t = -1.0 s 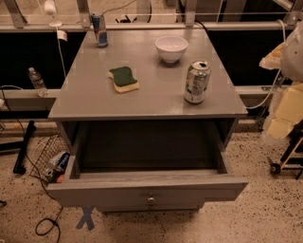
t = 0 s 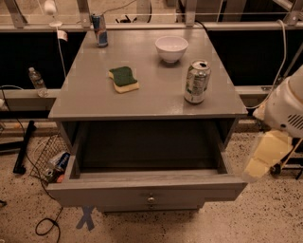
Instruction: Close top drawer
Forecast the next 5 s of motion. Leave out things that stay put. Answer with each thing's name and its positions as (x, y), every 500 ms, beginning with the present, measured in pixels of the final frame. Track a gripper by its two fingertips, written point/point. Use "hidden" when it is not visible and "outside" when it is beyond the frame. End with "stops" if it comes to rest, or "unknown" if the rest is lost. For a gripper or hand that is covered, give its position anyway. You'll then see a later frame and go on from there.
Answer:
robot gripper with yellow fingers: (249, 179)/(255, 114) (234, 198)/(248, 138) (220, 216)/(240, 161) (211, 227)/(230, 182) (202, 236)/(218, 204) (203, 231)/(215, 207) (205, 225)/(213, 210) (206, 219)/(211, 211) (204, 212)/(210, 206) (203, 202)/(209, 198) (200, 193)/(206, 190)

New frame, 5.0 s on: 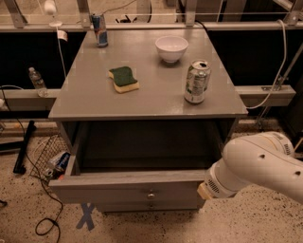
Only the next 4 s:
gray wooden drawer: (149, 160) (149, 157) (148, 153) (148, 149) (148, 145) (148, 142) (147, 140) stops
robot gripper with yellow fingers: (200, 193)/(206, 190) (198, 188)/(204, 185) (192, 182)/(198, 179) (188, 177)/(193, 175) (184, 173)/(190, 171) (181, 168)/(186, 166) (175, 161)/(181, 160) (172, 160)/(177, 158) (176, 160)/(181, 159)

